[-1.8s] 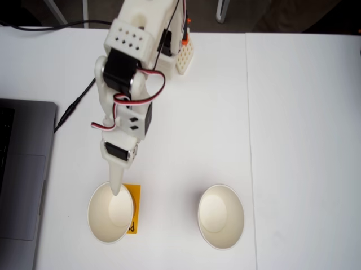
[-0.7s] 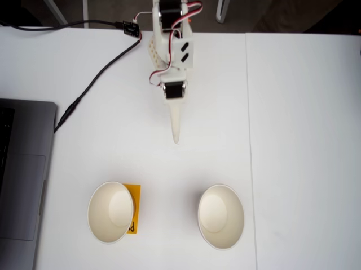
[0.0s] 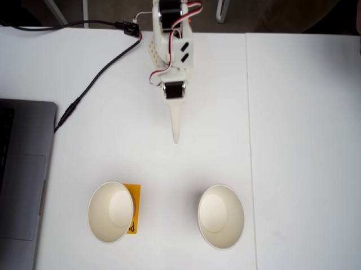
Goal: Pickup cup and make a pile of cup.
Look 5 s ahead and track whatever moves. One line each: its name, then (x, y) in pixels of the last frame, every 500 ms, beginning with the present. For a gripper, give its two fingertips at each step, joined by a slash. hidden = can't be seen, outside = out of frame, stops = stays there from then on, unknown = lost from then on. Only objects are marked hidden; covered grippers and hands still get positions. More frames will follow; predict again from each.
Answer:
white robot gripper: (176, 143)/(175, 118) (176, 143)/(175, 118) (178, 143)/(176, 118) (176, 143)/(175, 118) (174, 143)/(174, 118) (171, 162)/(171, 130) (137, 186)/(149, 151) (95, 212)/(121, 173) (92, 214)/(117, 172) (98, 210)/(119, 166) (102, 215)/(121, 169)

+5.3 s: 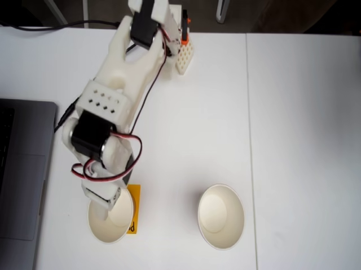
paper cup with yellow note: (112, 212) (112, 212) (112, 212) (112, 212) (112, 212) (112, 212) (112, 211) (111, 212) (108, 214) (105, 211) (117, 200)
white robot gripper: (104, 219)/(122, 172) (104, 224)/(122, 174) (104, 224)/(122, 174) (109, 219)/(124, 174) (115, 214)/(125, 175) (115, 210)/(124, 177) (118, 192)/(122, 180) (118, 189)/(120, 183) (115, 192)/(117, 186) (111, 193)/(114, 187) (122, 184)/(124, 178)

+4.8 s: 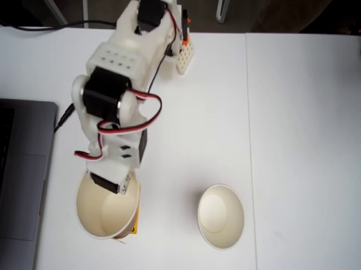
paper cup with yellow note: (108, 204) (131, 195) (173, 185) (219, 170) (244, 175) (242, 184) (236, 194) (231, 201) (230, 205) stops
white robot gripper: (114, 188)/(116, 182) (135, 178)/(136, 172) (174, 168)/(174, 162) (214, 158)/(212, 151) (233, 162)/(230, 156) (232, 168)/(230, 162) (227, 173)/(225, 167) (224, 177)/(223, 171) (224, 181)/(222, 175) stops

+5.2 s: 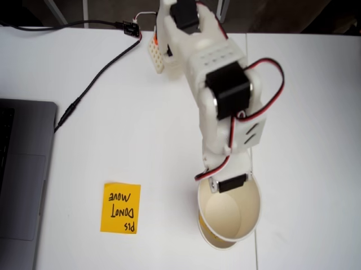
paper cup with yellow note: (229, 206) (228, 209) (225, 211) (222, 212) (219, 214) (222, 207) (223, 204) (223, 209) (224, 214) (225, 219) (225, 219)
plain paper cup: (221, 217) (218, 215) (218, 216) (218, 216) (218, 217) (220, 210) (221, 207) (222, 211) (223, 215) (223, 219) (223, 219)
white robot gripper: (222, 182)/(221, 175) (221, 187)/(219, 181) (220, 188)/(218, 181) (220, 189)/(218, 182) (219, 190)/(217, 183) (218, 189)/(216, 180) (223, 217)/(216, 177) (225, 224)/(216, 176) (225, 224)/(216, 176) (225, 223)/(215, 176) (200, 217)/(195, 171)

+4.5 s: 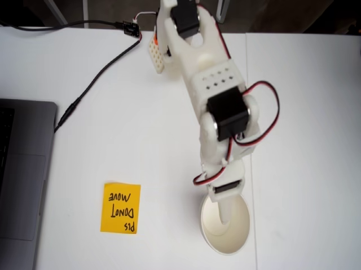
white robot gripper: (225, 223)/(215, 176) (200, 217)/(195, 171) (175, 210)/(175, 165) (168, 190)/(170, 149) (169, 151)/(170, 138) (170, 123)/(170, 119) (170, 121)/(170, 118) (170, 121)/(170, 118) (171, 120)/(171, 117) (175, 120)/(175, 116) (175, 120)/(175, 117)

